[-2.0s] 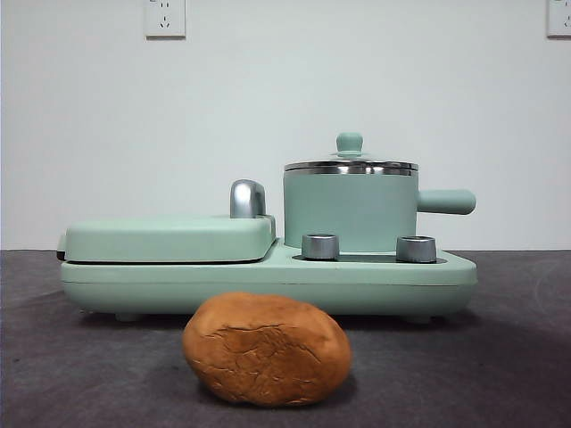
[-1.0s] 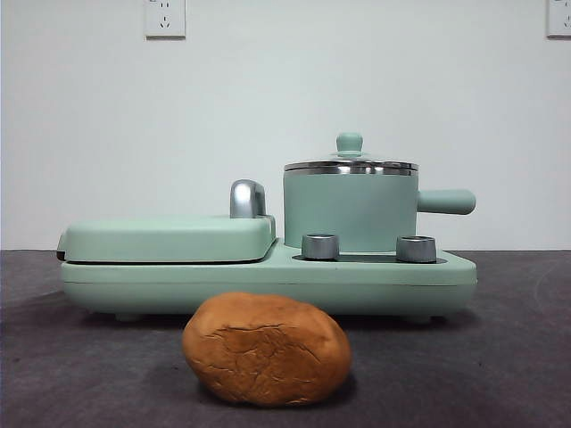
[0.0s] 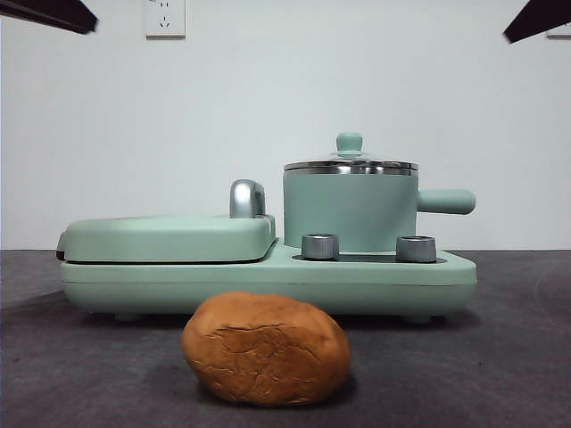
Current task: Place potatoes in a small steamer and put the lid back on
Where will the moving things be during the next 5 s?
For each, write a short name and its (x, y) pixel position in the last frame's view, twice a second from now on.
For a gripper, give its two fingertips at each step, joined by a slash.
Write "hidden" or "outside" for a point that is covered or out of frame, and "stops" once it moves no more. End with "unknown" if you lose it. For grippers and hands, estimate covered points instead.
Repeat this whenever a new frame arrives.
glass lid with green knob: (351, 159) (351, 159) (351, 159) (351, 159) (351, 159) (351, 159) (351, 159) (351, 158) (352, 153) (341, 69) hidden
left gripper: (96, 24)/(87, 31) (146, 18)/(133, 27) (216, 41)/(196, 49) (305, 64)/(274, 73) (358, 87)/(325, 95) (368, 132)/(335, 139) (369, 146)/(340, 150) (367, 146)/(356, 148) (368, 142)/(357, 144) (355, 49)/(344, 53) outside
right gripper: (506, 37)/(511, 40) (478, 40)/(486, 42) (473, 41)/(494, 38) (474, 41)/(498, 37) (472, 38)/(497, 35) (472, 37)/(497, 34) (472, 37)/(497, 34) (472, 37)/(497, 34) (472, 37)/(497, 34) (472, 37)/(497, 34) (465, 34)/(489, 32)

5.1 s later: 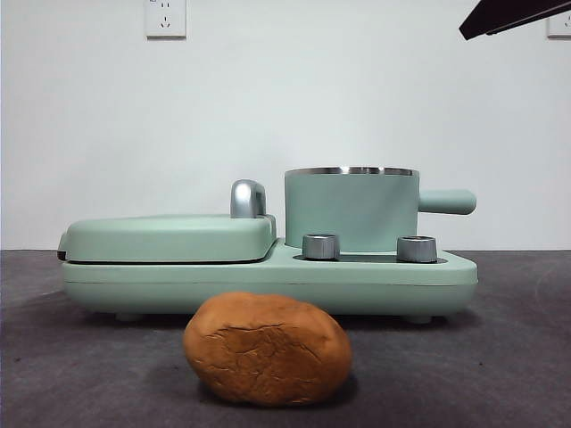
glass lid with green knob: hidden (189, 4) (119, 2) (99, 2) stops
brown potato: (267, 349) (267, 349) (267, 349) (267, 349) (266, 350) (266, 351) (278, 304) (304, 175) (374, 9) (376, 55) (358, 128)
right gripper: (463, 34)/(487, 32) (441, 36)/(466, 37) (407, 83)/(423, 92) (301, 188)/(315, 184) (245, 309)/(271, 288) (245, 350)/(272, 326) (261, 298)/(288, 278) (284, 155)/(320, 143) outside (357, 42)/(391, 35) (341, 115)/(369, 110)

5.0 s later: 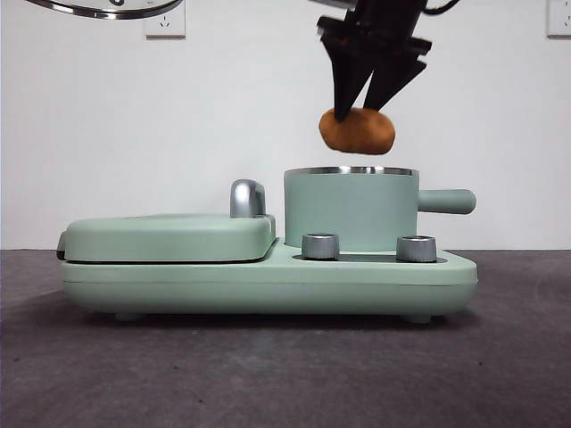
glass lid with green knob: (103, 1) (102, 2) (102, 2) (105, 1) (128, 3) (200, 13) (292, 44) (336, 107) (349, 143) (353, 143) (351, 152)
brown potato: (357, 131) (349, 170) hidden hidden hidden hidden hidden hidden hidden hidden hidden
left gripper: outside outside outside outside outside outside (327, 20)/(313, 23) (352, 86)/(340, 90) (364, 125)/(353, 129) (368, 127)/(357, 129) (366, 139)/(355, 142)
right gripper: (340, 119)/(368, 113) (334, 163)/(360, 156) (331, 183)/(358, 178) outside outside outside outside outside outside outside outside

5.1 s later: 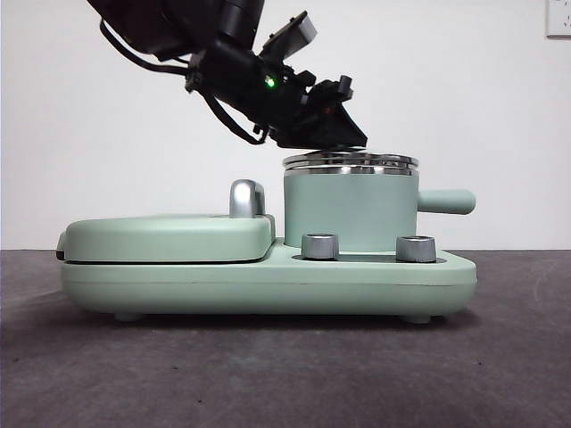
left gripper: (366, 142)/(355, 144) (368, 146)/(356, 148) (375, 110)/(335, 123) (176, 16)/(167, 20) outside outside outside outside outside outside outside

